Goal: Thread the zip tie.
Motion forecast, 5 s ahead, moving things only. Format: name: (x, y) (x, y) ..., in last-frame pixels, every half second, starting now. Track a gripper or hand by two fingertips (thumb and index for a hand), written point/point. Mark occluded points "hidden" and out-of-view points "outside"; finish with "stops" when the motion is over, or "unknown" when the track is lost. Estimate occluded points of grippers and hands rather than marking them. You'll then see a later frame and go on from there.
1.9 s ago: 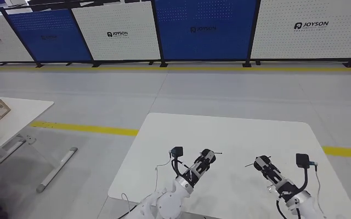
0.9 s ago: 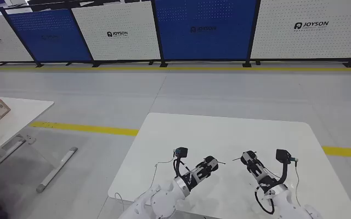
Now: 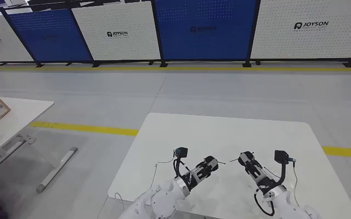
black zip tie: (242, 157) (242, 157) (244, 160) (247, 164) (245, 163) (240, 161) stops
robot's right gripper: (240, 153)/(240, 153) (236, 153)/(236, 153) (244, 159)/(244, 159) (246, 159)/(246, 159) (243, 158)/(243, 158) (240, 156)/(240, 156) stops

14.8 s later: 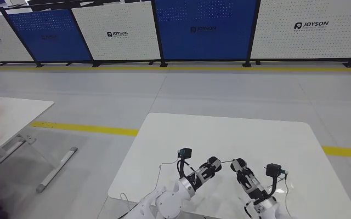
black zip tie: (218, 162) (218, 162) (217, 162) (216, 162) (216, 162) (217, 163) (213, 157) (213, 156) (215, 159) (218, 161) (220, 162)
black zip tie: (230, 160) (230, 161) (230, 161) (230, 161) (230, 162) (231, 161) (229, 156) (230, 154) (232, 156) (235, 158) (237, 160)
robot's left gripper: (221, 159)/(221, 159) (221, 160)/(221, 160) (219, 160)/(224, 160) (220, 160)/(221, 160) (221, 160)/(221, 160) (223, 162)/(223, 162) (217, 153)/(217, 153) (217, 153)/(217, 153) (219, 155)/(219, 155) (222, 157)/(222, 157) (224, 159)/(224, 159)
robot's right gripper: (233, 159)/(233, 159) (234, 159)/(234, 159) (236, 159)/(236, 159) (237, 159)/(237, 159) (236, 160)/(236, 160) (234, 160)/(234, 160) (235, 164)/(246, 164) (234, 164)/(250, 164) (225, 168)/(248, 166) (221, 169)/(246, 166) (221, 167)/(239, 163)

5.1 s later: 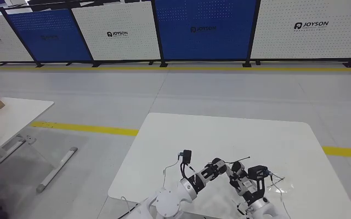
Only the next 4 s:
black zip tie: (220, 163) (221, 164) (221, 165) (224, 166) (226, 167) (226, 169) (220, 166) (205, 158) (193, 152)
black zip tie: (237, 160) (239, 162) (235, 163) (236, 165) (236, 168) (233, 169) (225, 166) (209, 158) (196, 152)
robot's left gripper: (225, 160)/(225, 160) (226, 162)/(226, 162) (227, 163)/(227, 163) (230, 164)/(230, 164) (233, 165)/(233, 165) (233, 167)/(233, 167) (233, 168)/(233, 168) (214, 150)/(214, 150) (196, 149)/(196, 149)
robot's right gripper: (222, 166)/(235, 163) (223, 166)/(232, 164) (227, 164)/(230, 163) (228, 164)/(228, 164) (226, 165)/(226, 165) (225, 167)/(225, 167) (225, 167)/(225, 167) (229, 170)/(246, 165) (255, 171)/(273, 168)

